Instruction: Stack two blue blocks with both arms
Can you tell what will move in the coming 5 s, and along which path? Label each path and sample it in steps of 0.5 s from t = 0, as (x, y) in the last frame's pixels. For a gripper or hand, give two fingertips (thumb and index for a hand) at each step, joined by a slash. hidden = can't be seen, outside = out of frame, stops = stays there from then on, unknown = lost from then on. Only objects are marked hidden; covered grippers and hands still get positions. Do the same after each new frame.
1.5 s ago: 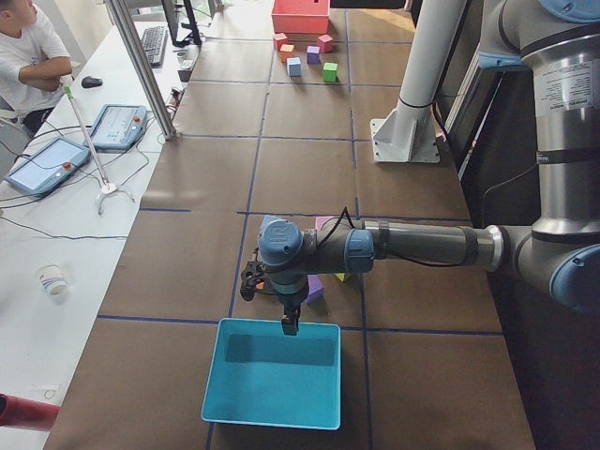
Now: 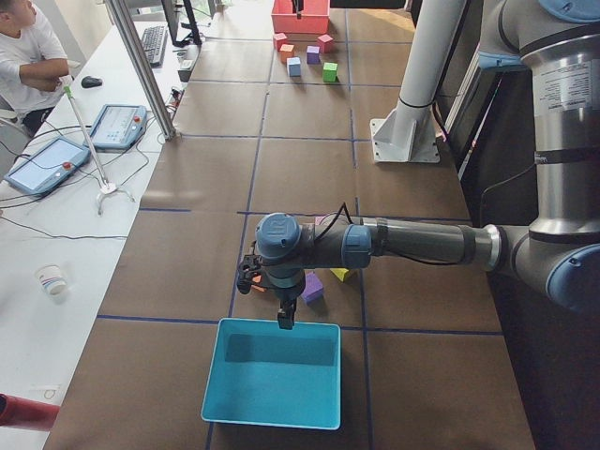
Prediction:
light blue block: (293, 67) (293, 67) (293, 67) (293, 67) (293, 67) (290, 74) (281, 98) (285, 111) (290, 123) (293, 135) (293, 135)
left gripper: (285, 329)/(287, 324) (285, 329)/(287, 324) (285, 329)/(287, 324) (285, 329)/(287, 325) (286, 330)/(288, 326) (286, 331)/(288, 326) (285, 330)/(287, 325) (286, 330)/(288, 326) (286, 331)/(288, 326) (286, 329)/(288, 324) (269, 302)/(272, 296)
right gripper: (299, 19)/(299, 15) (297, 37)/(297, 32) (295, 55)/(295, 49) (295, 66)/(295, 60) (295, 69)/(295, 64) (292, 79)/(292, 73) (281, 103)/(282, 97) (285, 116)/(286, 109) (290, 129)/(290, 122) (293, 138)/(294, 131) (284, 95)/(285, 88)
hand on the right: outside outside outside outside outside outside (58, 18)/(56, 11) (51, 21)/(49, 14) (45, 24)/(41, 17) (39, 26)/(35, 20) (40, 27)/(37, 20)

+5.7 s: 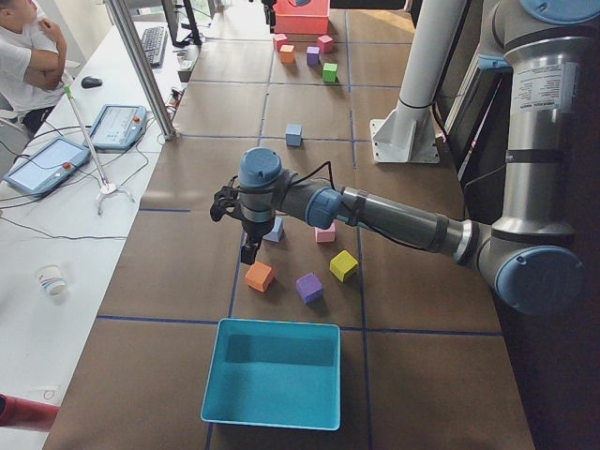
light blue block: (272, 228) (272, 228) (272, 228) (272, 228) (271, 229) (270, 232) (267, 190) (265, 148) (284, 120) (289, 119) (292, 121)
left gripper: (247, 264)/(250, 257) (264, 240)/(266, 232) (269, 231)/(271, 222) (265, 231)/(268, 222) (262, 236)/(267, 226) (261, 240)/(265, 230) (259, 198)/(263, 189) (258, 157)/(261, 147) (279, 127)/(281, 119) (283, 126)/(285, 118) (285, 128)/(287, 119)
right gripper: (272, 33)/(272, 28) (295, 14)/(295, 10) (304, 7)/(304, 3) stops

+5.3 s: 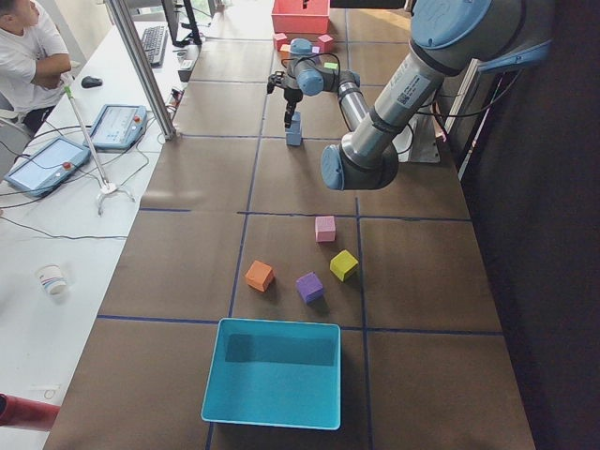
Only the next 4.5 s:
left gripper: (287, 128)/(289, 120) (275, 138)/(277, 129) (263, 148)/(266, 139) (251, 158)/(254, 148) (260, 238)/(263, 227) (268, 302)/(271, 290) (273, 308)/(276, 296) (278, 314)/(281, 302) stops

